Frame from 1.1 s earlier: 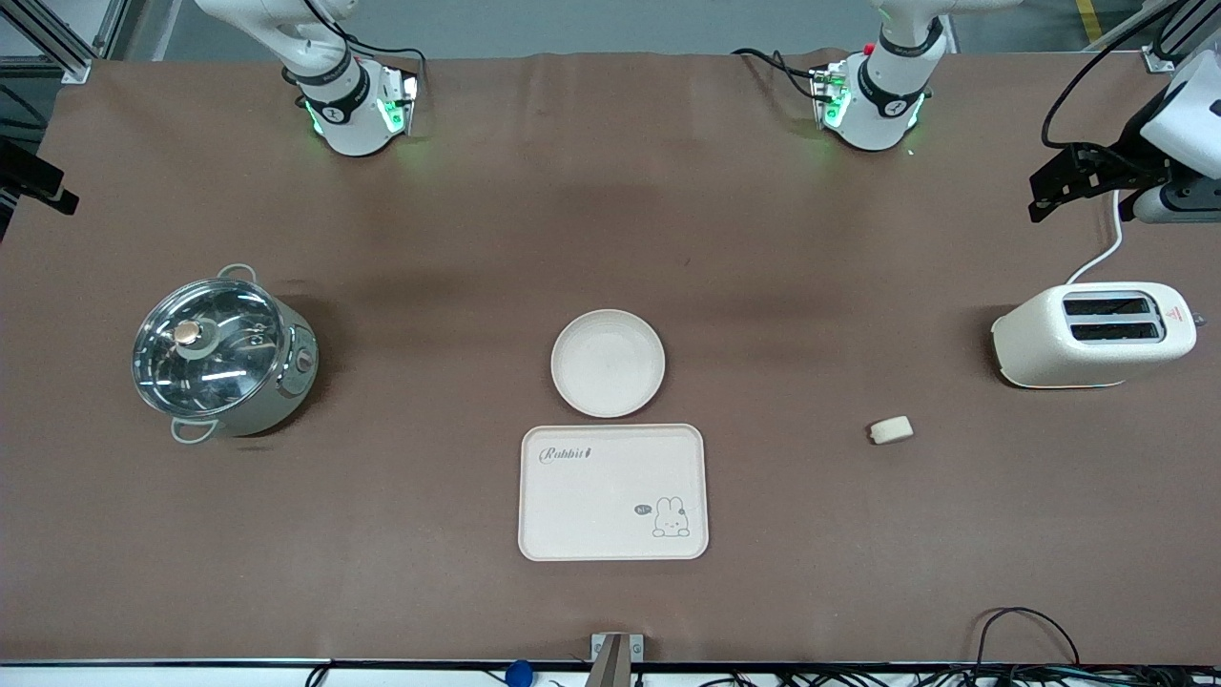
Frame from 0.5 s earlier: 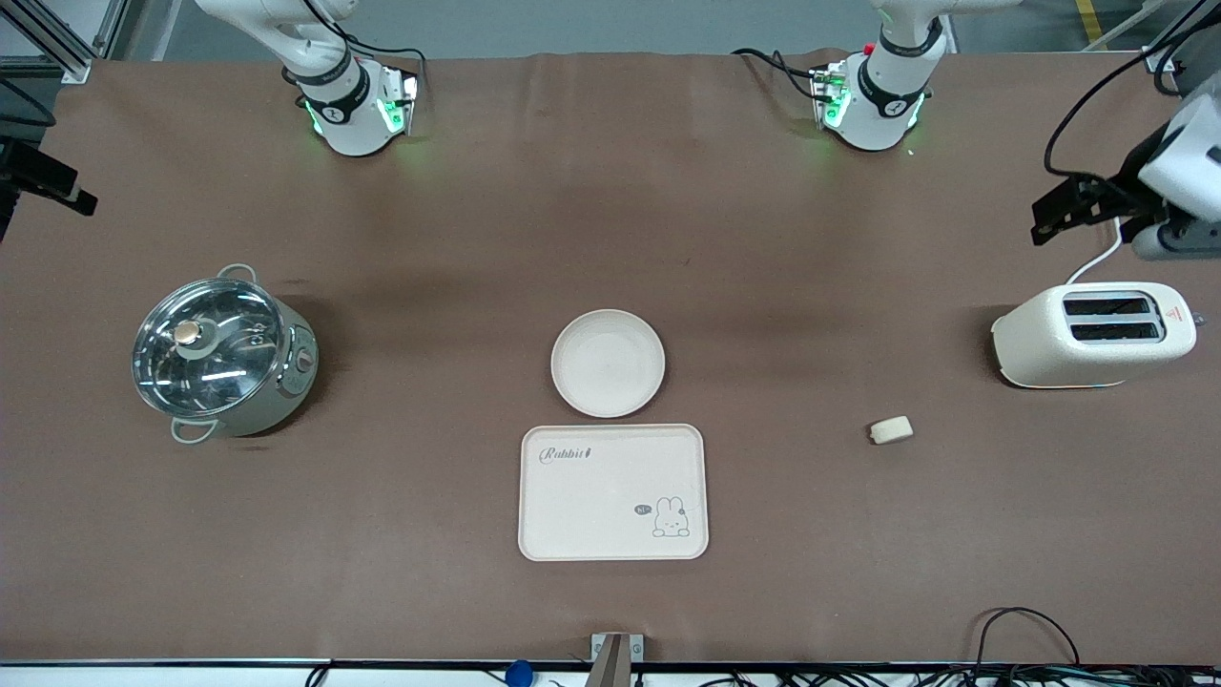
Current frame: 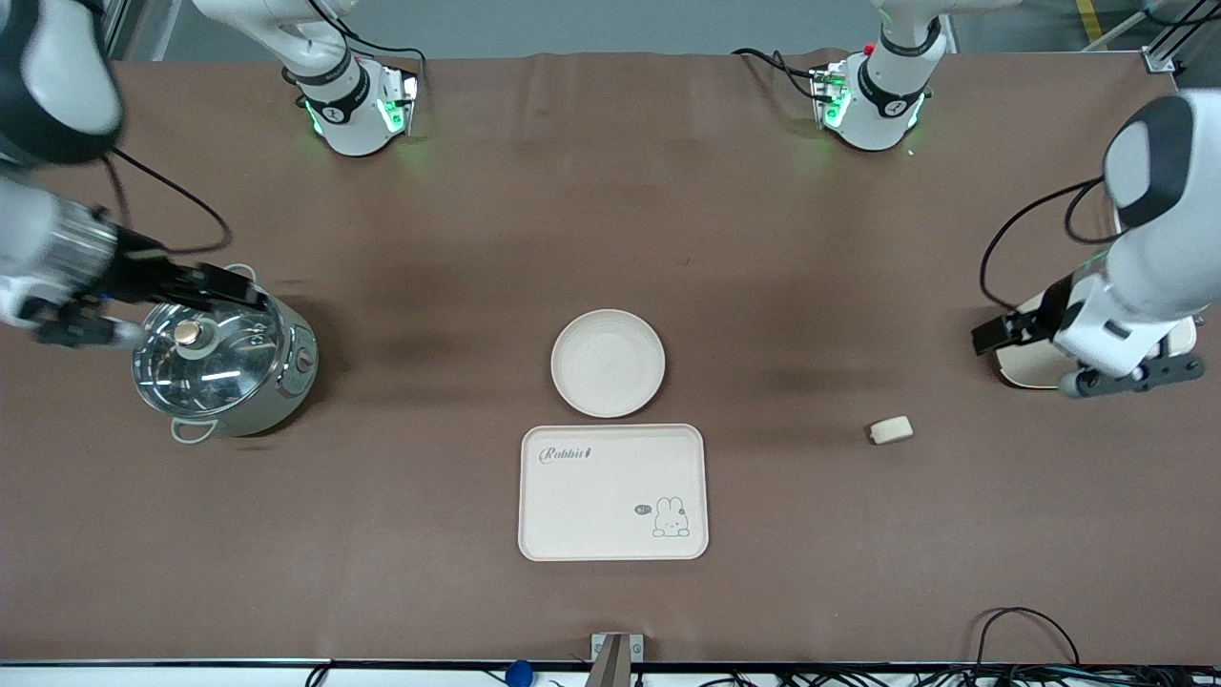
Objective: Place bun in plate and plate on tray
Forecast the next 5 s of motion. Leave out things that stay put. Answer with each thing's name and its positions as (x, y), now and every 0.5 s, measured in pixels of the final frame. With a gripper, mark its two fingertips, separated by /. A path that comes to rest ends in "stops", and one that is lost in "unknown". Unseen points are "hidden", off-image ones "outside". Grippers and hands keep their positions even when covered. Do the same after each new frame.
small white bun: (891, 429) (891, 429) (891, 429) (836, 414) (767, 395) (698, 376) (641, 363) hidden (633, 366) (634, 416) (635, 483)
round cream plate: (609, 363) (609, 363) (609, 363) (609, 363) (609, 363) (609, 363) (609, 363) (609, 363) (610, 369) (610, 420) (610, 486)
robot's left gripper: (981, 346)/(1047, 334) (920, 420)/(970, 400) (883, 444)/(926, 425) (878, 440)/(903, 429) (814, 424)/(827, 416) (696, 391)/(709, 382) (624, 365)/(639, 354) (610, 385)/(646, 360) (695, 437)/(740, 403) (916, 423)/(979, 402) (1025, 333)/(1108, 323)
robot's right gripper: (211, 305)/(261, 303) (412, 344)/(461, 350) (502, 357)/(549, 357) (536, 351)/(579, 351) (539, 357)/(574, 358) (541, 361)/(567, 362) (548, 362)/(562, 362) (554, 362)/(559, 362) (558, 363)/(560, 363) (562, 396)/(564, 396) (558, 470)/(560, 471)

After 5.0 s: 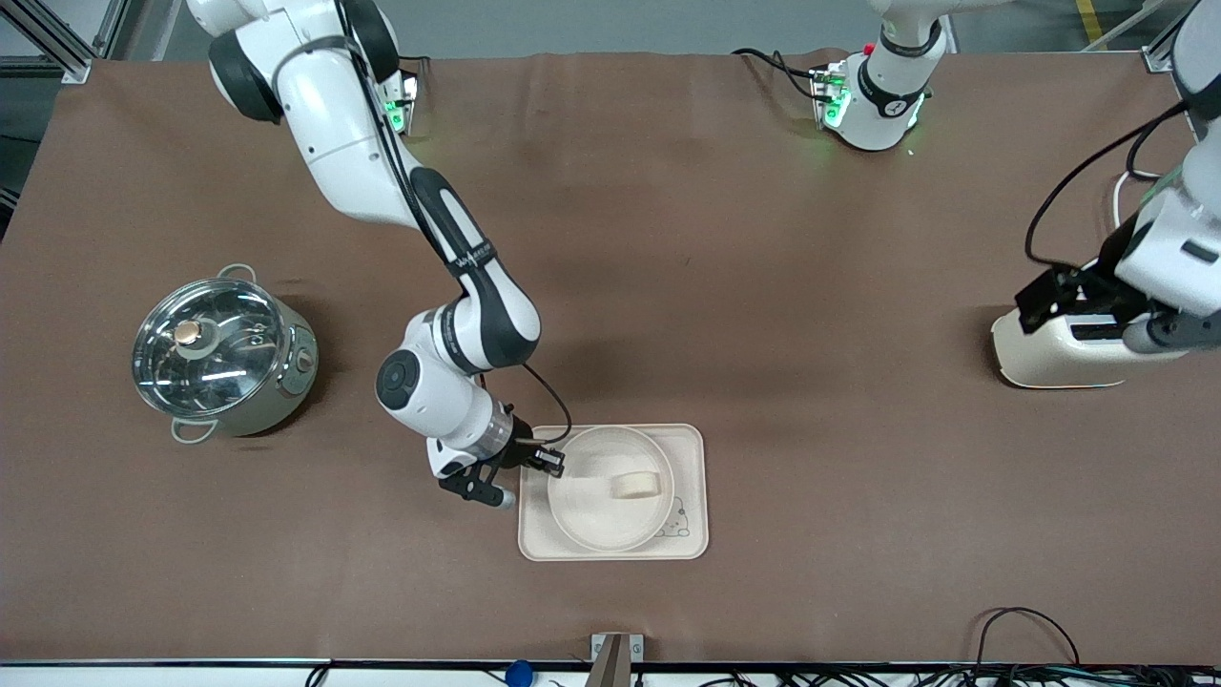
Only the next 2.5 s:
robot's left gripper: (1026, 330)/(1110, 320) (1046, 243)/(1130, 241) (1028, 234)/(1110, 234) (1028, 234)/(1110, 234) (1020, 233)/(1102, 234) (1011, 232)/(1092, 234)
robot's right gripper: (558, 471)/(560, 472) (560, 478)/(562, 479) (555, 477)/(569, 480) (534, 474)/(570, 482) (432, 446)/(478, 457) (197, 370)/(256, 376)

